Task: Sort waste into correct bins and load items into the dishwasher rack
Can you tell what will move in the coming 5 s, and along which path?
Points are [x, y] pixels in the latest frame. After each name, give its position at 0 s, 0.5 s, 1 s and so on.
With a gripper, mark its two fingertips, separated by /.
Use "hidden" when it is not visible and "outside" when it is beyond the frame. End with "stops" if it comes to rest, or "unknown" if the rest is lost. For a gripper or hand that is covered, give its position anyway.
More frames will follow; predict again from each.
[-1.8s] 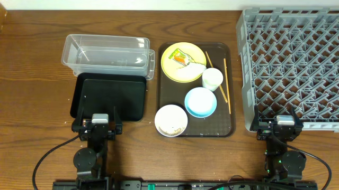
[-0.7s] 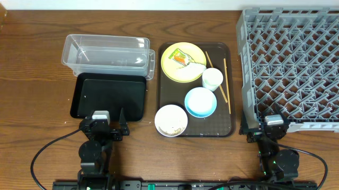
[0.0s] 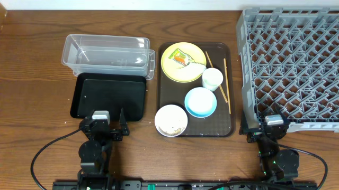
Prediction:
crumpled white napkin: [191, 70] [191, 70] [191, 70] [191, 70] [191, 70] [191, 70] [191, 70] [190, 63] [171, 40] [132, 49] [120, 56]
robot's left gripper: [95, 110]/[122, 110] [94, 110]/[122, 110] [99, 95]/[128, 101] [127, 52]/[154, 66] [162, 44]/[185, 58] [177, 50]/[197, 62] [177, 59]/[195, 68] [186, 65]/[187, 65] [166, 34]/[167, 34] [121, 46]/[122, 47] [121, 45]/[133, 49]
robot's right gripper: [243, 110]/[273, 106] [242, 110]/[272, 106] [244, 108]/[274, 104] [249, 100]/[281, 95] [246, 79]/[278, 73] [239, 87]/[269, 81] [239, 89]/[268, 83] stops

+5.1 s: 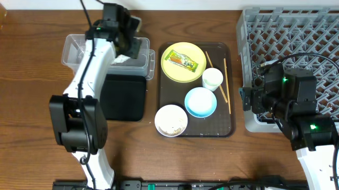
green and orange snack wrapper: [182, 60] [182, 60] [182, 61] [184, 62] [167, 51] [140, 48] [124, 60] hidden [124, 60] stops
robot's left gripper: [130, 43]/[142, 48] [172, 52]/[184, 55] [177, 63]/[189, 63] [181, 63]/[185, 63] [176, 59]/[176, 59] [126, 49]/[126, 49] [112, 51]/[127, 51] [147, 58]/[160, 62] [160, 91]/[172, 94] [176, 120]/[188, 126] [177, 125]/[187, 132]

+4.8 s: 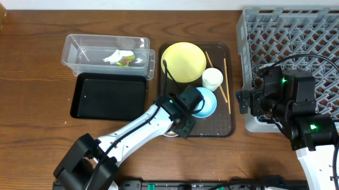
white bowl: [171, 120] [171, 120] [171, 120] [155, 108] [128, 96] [120, 92] [116, 88] [113, 86] [112, 88] [118, 91] [143, 101]
leftover rice: [172, 122] hidden hidden hidden [122, 99] [114, 99] [116, 102] stops
robot's left gripper: [177, 125]/[189, 131] [178, 130]/[187, 136] [183, 131]/[183, 132] [177, 117]/[178, 118] [140, 94]/[141, 94] [121, 87]/[121, 87] [117, 79]/[117, 79] [108, 81]/[108, 81] [106, 81]/[106, 81] [111, 81]/[111, 81] [153, 102]/[153, 102]

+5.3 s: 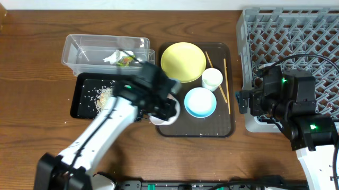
white bowl: [164, 110] [171, 118] stops
white cup: [212, 79] [212, 79] [212, 79] [212, 79] [212, 79] [212, 79] [212, 79] [212, 80] [203, 73] [194, 66] [192, 62]
robot's left gripper: [175, 113]/[176, 113] [186, 126]/[187, 126] [188, 111]/[199, 117] [177, 92]/[188, 98] [167, 91]/[178, 96] [169, 68]/[182, 72] [195, 63]/[206, 68] [202, 77]/[210, 81] [199, 75]/[199, 75] [182, 68]/[182, 67] [182, 64]/[182, 64]
robot's right gripper: [236, 93]/[264, 87] [236, 93]/[264, 87] [236, 92]/[264, 86] [236, 92]/[264, 86] [229, 72]/[249, 71] [223, 72]/[240, 75] [235, 78]/[256, 82] [238, 82]/[260, 85] [238, 81]/[260, 84] [211, 72]/[229, 67] [202, 75]/[212, 58]

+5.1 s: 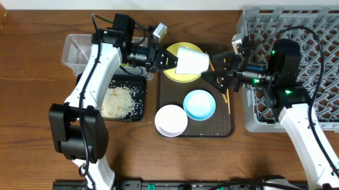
white cup: [192, 61] [197, 62] [199, 60] [243, 80] [273, 101] [270, 109] [267, 111] stops
robot's left gripper: [182, 64]/[182, 64] [187, 67]/[188, 67] [187, 66]/[188, 65] [167, 60]/[173, 63] [146, 63]/[155, 65] [142, 64]/[151, 66] [142, 64]/[151, 66] [142, 64]/[151, 66] [146, 75]/[155, 77] [179, 92]/[187, 94] [183, 98]/[191, 100]
robot's right gripper: [202, 74]/[210, 58] [198, 73]/[202, 59] [204, 68]/[207, 58] [247, 81]/[258, 84] [272, 99]/[288, 104] [266, 103]/[281, 108] [260, 102]/[281, 108] [240, 74]/[259, 77] [212, 81]/[230, 81] [212, 82]/[232, 82] [214, 82]/[234, 82]

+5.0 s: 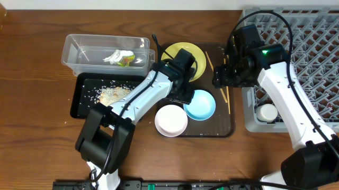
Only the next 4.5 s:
light blue bowl: [199, 105] [199, 105] [205, 107] [206, 108] [202, 106] [203, 106] [204, 102] [227, 74] [278, 15] [275, 20]
robot's left gripper: [183, 98]/[191, 100] [182, 101]/[190, 103] [194, 103]/[201, 105] [181, 100]/[188, 101] [161, 74]/[170, 74] [124, 70]/[135, 69] [104, 71]/[125, 68] stops
robot's right gripper: [214, 82]/[234, 82] [214, 82]/[233, 81] [214, 87]/[232, 86] [214, 88]/[233, 88] [214, 104]/[228, 105] [214, 110]/[220, 110] [217, 108]/[217, 108] [251, 67]/[251, 67] [297, 24]/[297, 24] [285, 22]/[285, 22]

